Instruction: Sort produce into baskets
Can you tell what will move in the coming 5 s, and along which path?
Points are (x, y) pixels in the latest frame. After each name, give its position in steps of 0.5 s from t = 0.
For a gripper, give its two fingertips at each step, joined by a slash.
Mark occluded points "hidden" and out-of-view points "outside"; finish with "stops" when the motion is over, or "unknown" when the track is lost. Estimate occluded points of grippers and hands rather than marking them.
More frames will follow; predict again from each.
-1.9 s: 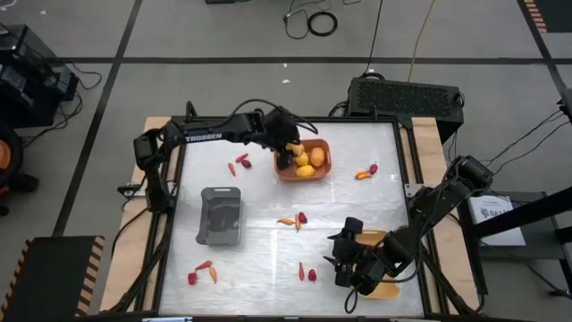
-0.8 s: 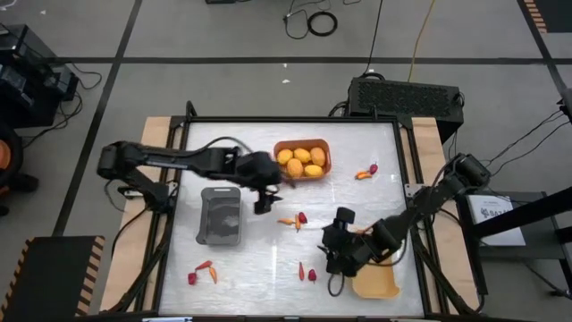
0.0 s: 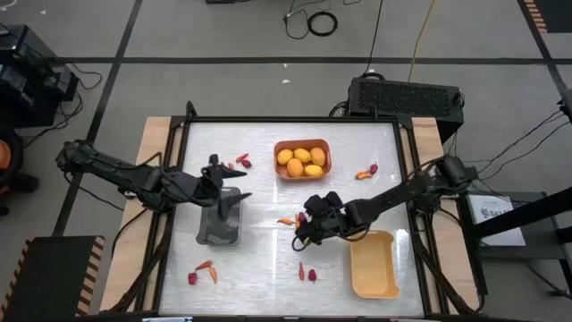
red strawberry: (302, 217) (301, 217) (300, 217) hidden hidden hidden hidden (356, 242) (356, 242) hidden (356, 242)
robot's left gripper: (247, 174)/(251, 194) (227, 168)/(232, 183) (227, 169)/(231, 184) (227, 170)/(231, 185) (228, 173)/(232, 188) (231, 177)/(234, 192) (234, 180)/(237, 196) (235, 182)/(237, 198) (236, 184)/(238, 200) stops
robot's right gripper: (298, 218)/(309, 207) (297, 220)/(308, 209) (299, 219)/(306, 212) (302, 215)/(305, 213) (319, 235)/(320, 232) (355, 256)/(356, 254) (372, 248)/(376, 245) (371, 252)/(380, 246) (361, 258)/(369, 250) (333, 262)/(337, 252) (312, 269)/(314, 256)

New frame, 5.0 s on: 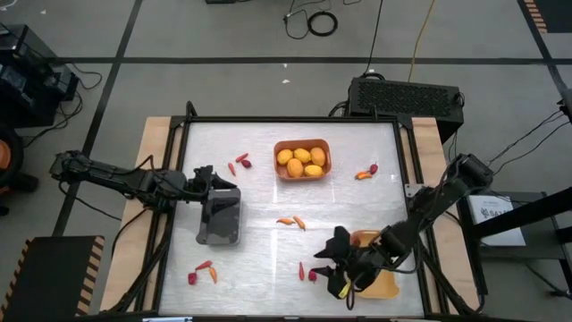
robot's right gripper: (312, 269)/(314, 256) (300, 284)/(299, 271) (310, 278)/(311, 267) (311, 278)/(312, 266) (309, 281)/(310, 269) (310, 280)/(312, 268) (312, 279)/(313, 270) (334, 262)/(335, 252) (360, 244)/(363, 236) (368, 242)/(372, 234) (367, 239)/(375, 225)

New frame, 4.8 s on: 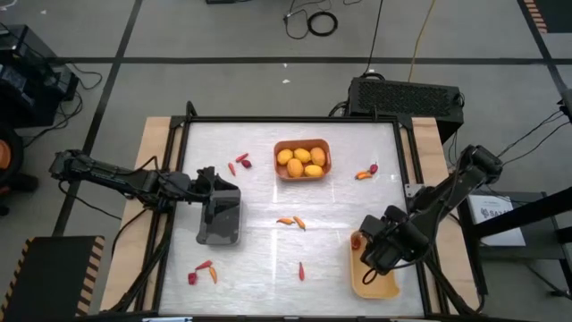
robot's left gripper: (239, 189)/(240, 204) (239, 187)/(240, 203) (238, 188)/(239, 204) (238, 191)/(239, 206) (238, 191)/(238, 206) (238, 191)/(238, 207) (238, 191)/(238, 207) (237, 193)/(237, 209) (239, 181)/(242, 196) (248, 163)/(254, 176) (247, 157)/(257, 167)
robot's right gripper: (369, 242)/(375, 230) (365, 210)/(377, 199) (369, 163)/(383, 159) (368, 157)/(381, 157) (369, 164)/(381, 165) (373, 167)/(378, 167) (354, 162)/(357, 162) (334, 198)/(336, 196) (353, 248)/(356, 246) (366, 259)/(369, 257) (369, 256)/(377, 248)

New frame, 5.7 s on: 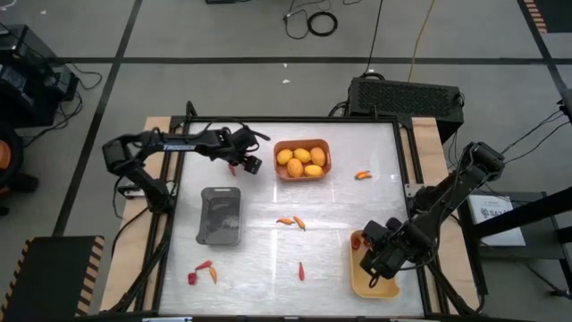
red strawberry: hidden hidden hidden hidden hidden (300, 211) (333, 242) (357, 251) (364, 252) stops
robot's left gripper: (241, 159)/(253, 165) (241, 160)/(253, 167) (243, 163)/(251, 167) (246, 165)/(249, 167) (262, 166)/(263, 168) (300, 220)/(300, 222) (334, 246)/(334, 249) (355, 251)/(354, 257) (342, 242)/(341, 256) (293, 243)/(291, 257) (233, 273)/(232, 288)
robot's right gripper: (367, 255)/(374, 244) (365, 253)/(372, 242) (364, 252)/(371, 241) (365, 253)/(372, 242) (364, 262)/(371, 251) (358, 285)/(361, 273) (357, 305)/(355, 291) (360, 308)/(354, 289) (358, 301)/(354, 283) (346, 278)/(348, 260) (320, 291)/(321, 273)

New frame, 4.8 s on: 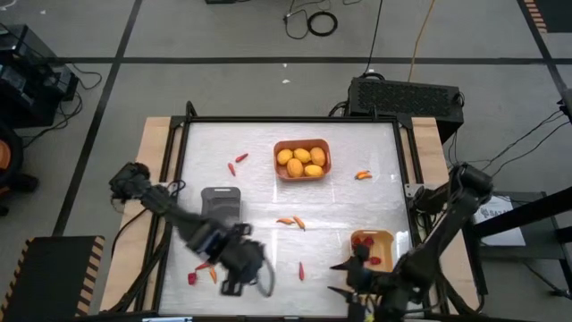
red strawberry: (192, 278) hidden hidden hidden hidden hidden (256, 290) (324, 250) (367, 258) (359, 267) (359, 268)
robot's left gripper: (251, 260)/(249, 275) (195, 268)/(200, 281) (186, 271)/(194, 280) (185, 275)/(194, 282) (188, 275)/(197, 281) (192, 279)/(196, 282) (245, 299)/(245, 302) (326, 249)/(327, 253) (369, 257)/(369, 262) (372, 253)/(372, 266) (341, 236)/(342, 250)
robot's right gripper: (329, 286)/(331, 269) (314, 287)/(314, 270) (314, 289)/(315, 272) (325, 305)/(325, 288) (326, 306)/(326, 289) (331, 298)/(331, 282) (341, 307)/(340, 290) (360, 302)/(360, 285) (382, 301)/(382, 284) (379, 293)/(380, 276) (364, 289)/(367, 273)

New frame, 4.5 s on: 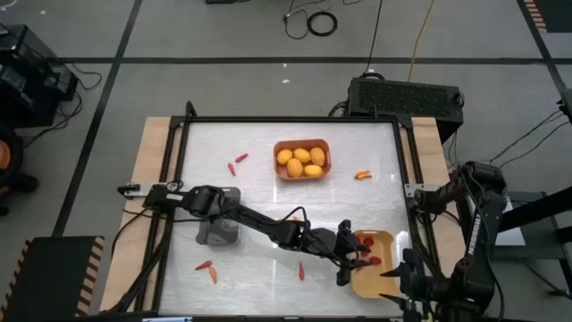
robot's left gripper: (372, 253)/(372, 266) (341, 236)/(342, 250) (307, 220)/(309, 233) (289, 212)/(291, 224) (287, 211)/(289, 220) (287, 214)/(288, 222) (285, 215)/(286, 224) (279, 218)/(280, 226) (279, 218)/(280, 225) (279, 218)/(279, 218) (225, 208)/(225, 208)
robot's right gripper: (379, 293)/(380, 276) (364, 289)/(367, 273) (356, 288)/(359, 272) (364, 274)/(366, 258) (364, 226)/(366, 216) (359, 242)/(358, 239) stops

